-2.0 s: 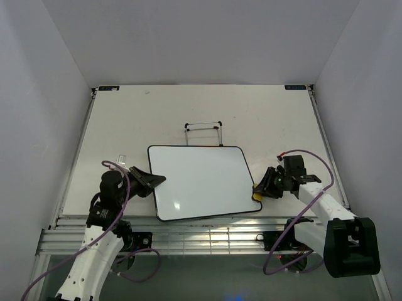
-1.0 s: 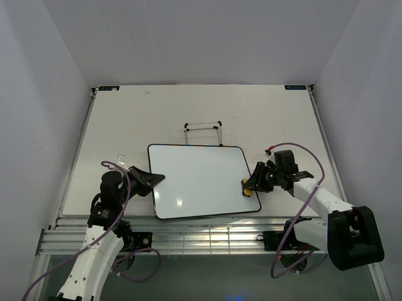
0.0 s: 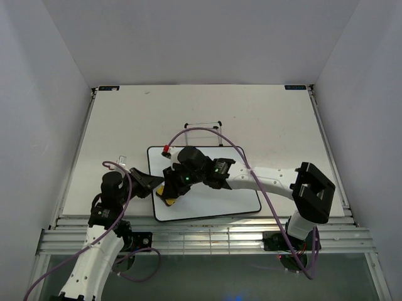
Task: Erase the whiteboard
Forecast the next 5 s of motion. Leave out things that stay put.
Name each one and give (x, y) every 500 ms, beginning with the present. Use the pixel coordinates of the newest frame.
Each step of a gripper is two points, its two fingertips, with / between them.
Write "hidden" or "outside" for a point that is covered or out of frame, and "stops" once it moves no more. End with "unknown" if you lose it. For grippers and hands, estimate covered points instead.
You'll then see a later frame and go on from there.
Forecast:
black-framed whiteboard: (202, 182) (202, 183) (201, 184) (201, 185) (198, 185) (198, 184) (201, 183) (206, 177) (210, 155) (214, 129) (218, 120)
yellow eraser: (166, 196) (188, 174) (209, 164) (234, 165) (268, 158) (278, 150) stops
robot's left gripper: (162, 180)/(163, 179) (162, 181)/(163, 180) (161, 182)/(162, 181) (162, 183)/(162, 181) (160, 181)/(161, 180) (159, 180)/(160, 179) (165, 176)/(165, 176) (169, 173)/(169, 172) (169, 151)/(170, 150) (178, 124)/(178, 124) (181, 110)/(181, 110)
robot's right gripper: (164, 195)/(168, 192) (178, 174)/(183, 172) (196, 166)/(201, 164) (232, 165)/(237, 164) (273, 156)/(279, 157) (276, 148)/(289, 150) (265, 142)/(283, 145) (258, 149)/(274, 152) (263, 141)/(280, 142) (268, 139)/(286, 137) (263, 147)/(280, 146)

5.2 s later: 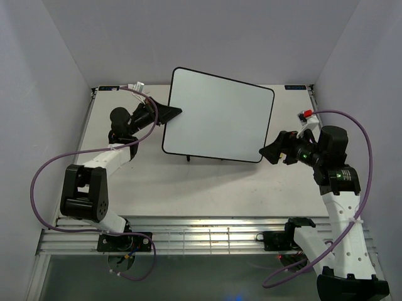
black-framed whiteboard: (219, 117) (216, 118) (215, 112) (214, 105) (211, 103) (209, 106) (207, 110) (207, 114) (206, 117) (203, 119) (203, 119)
robot's left gripper: (181, 109)/(181, 109) (179, 106)/(179, 106) (179, 95)/(180, 95) (179, 94)/(179, 94) (175, 94)/(175, 94) (173, 99)/(173, 99) (168, 106)/(168, 106) (169, 108)/(169, 108) (166, 120)/(167, 120) (164, 123)/(165, 124) (162, 125)/(167, 130)
robot's right gripper: (261, 149)/(277, 147) (258, 152)/(274, 148) (258, 151)/(273, 148) (255, 153)/(270, 149) (255, 154)/(269, 149) (254, 155)/(268, 150) (252, 156)/(266, 151) (249, 158)/(263, 152) stops

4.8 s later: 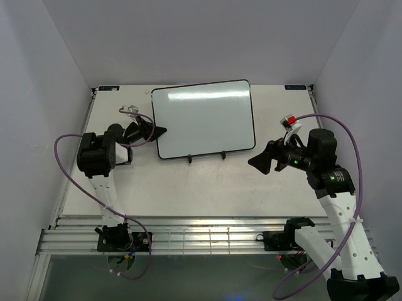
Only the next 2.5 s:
robot's left gripper: (163, 126)/(166, 129) (156, 122)/(164, 127) (122, 105)/(135, 102) (95, 124)/(113, 113) (100, 152)/(123, 145) (105, 160)/(127, 154)
robot's right gripper: (249, 160)/(262, 152) (249, 160)/(262, 152) (252, 158)/(268, 153) (265, 152)/(286, 150) (278, 156)/(301, 154) (281, 159)/(304, 159)

